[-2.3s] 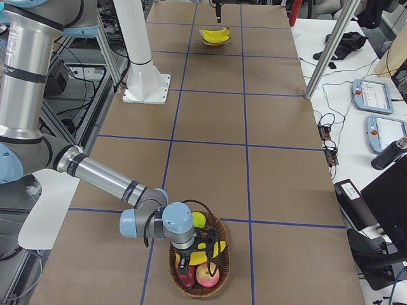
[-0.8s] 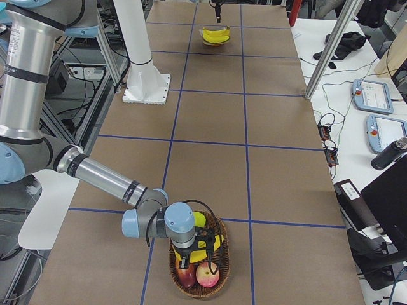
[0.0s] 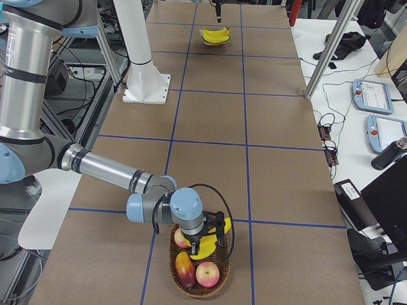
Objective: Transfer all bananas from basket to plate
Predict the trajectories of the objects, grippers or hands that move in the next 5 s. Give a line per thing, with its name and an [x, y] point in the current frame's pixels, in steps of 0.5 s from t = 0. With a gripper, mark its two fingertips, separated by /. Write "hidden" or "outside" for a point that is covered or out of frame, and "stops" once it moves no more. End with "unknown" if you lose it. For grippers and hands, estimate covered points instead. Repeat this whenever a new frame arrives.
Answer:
yellow banana: [207, 234] [219, 199] [232, 165] [238, 133] [237, 106] [236, 79] [234, 65] [233, 59] [232, 53] stops
robot's left gripper: [219, 20]/[219, 22] [220, 21]/[221, 23] [227, 28]/[229, 28] [231, 39]/[234, 38] [230, 47]/[234, 45] [232, 51]/[236, 47] [232, 52]/[236, 48] [234, 51]/[238, 45] [236, 52]/[239, 45] [234, 54]/[236, 47] [231, 56]/[233, 49]
robot's right gripper: [197, 237]/[197, 248] [214, 205]/[214, 216] [228, 167]/[229, 177] [235, 121]/[235, 130] [232, 87]/[230, 95] [228, 71]/[226, 79] [224, 62]/[223, 70] [223, 57]/[220, 64] [218, 53]/[216, 60] [218, 49]/[215, 57] [219, 48]/[216, 56]

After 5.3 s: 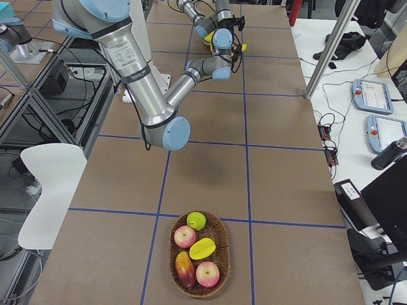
yellow banana: [233, 49] [233, 49] [233, 49] [232, 47] [229, 40] [226, 32] [224, 25] [221, 22] [219, 19] [217, 22] [216, 23]
robot's left gripper: [230, 56]/[232, 51] [229, 57]/[230, 53] [229, 56]/[230, 53] [229, 57]/[230, 54] [227, 52]/[228, 50] [229, 35]/[230, 33] [223, 29]/[224, 29] [220, 25]/[221, 26] [218, 22]/[218, 24] [215, 25]/[216, 27] [214, 26]/[214, 28]
robot's right gripper: [220, 49]/[217, 56] [220, 49]/[217, 56] [220, 49]/[217, 56] [221, 44]/[216, 58] [221, 47]/[215, 63] [227, 64]/[223, 81] [231, 76]/[227, 93] [233, 83]/[229, 100] [229, 110]/[228, 128] [228, 131]/[229, 150] [229, 144]/[231, 163]

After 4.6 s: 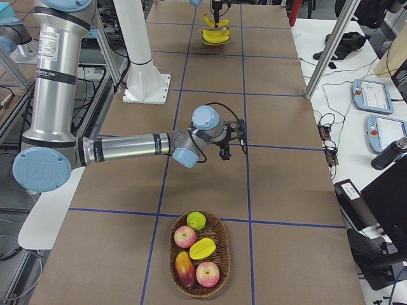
robot's left gripper: [215, 25]/[215, 27] [213, 26]/[214, 28] [213, 27]/[214, 29] [214, 28]/[214, 30] [214, 26]/[214, 31] [214, 23]/[214, 29] [219, 13]/[217, 18] [224, 3]/[220, 9] [224, 3]/[223, 8] [224, 1]/[223, 5] outside/[222, 1]
robot's right gripper: [228, 136]/[229, 155] [229, 146]/[232, 165] [229, 148]/[232, 167] [229, 148]/[232, 167] [229, 148]/[232, 167] [229, 149]/[231, 169] [226, 166]/[229, 186] [225, 177]/[229, 199] [226, 177]/[231, 198] [219, 176]/[224, 197] [219, 170]/[223, 190]

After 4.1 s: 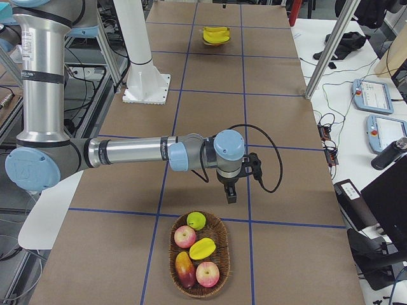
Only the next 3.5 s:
robot's left gripper: [224, 3]/[223, 8] outside/[223, 4] outside/[222, 1] outside/[223, 0] stops
robot's right gripper: [225, 176]/[230, 198] [219, 175]/[223, 197] [218, 169]/[223, 189] [218, 168]/[222, 188] [217, 168]/[221, 189] [214, 169]/[218, 190] [211, 172]/[215, 193] [211, 172]/[214, 193]

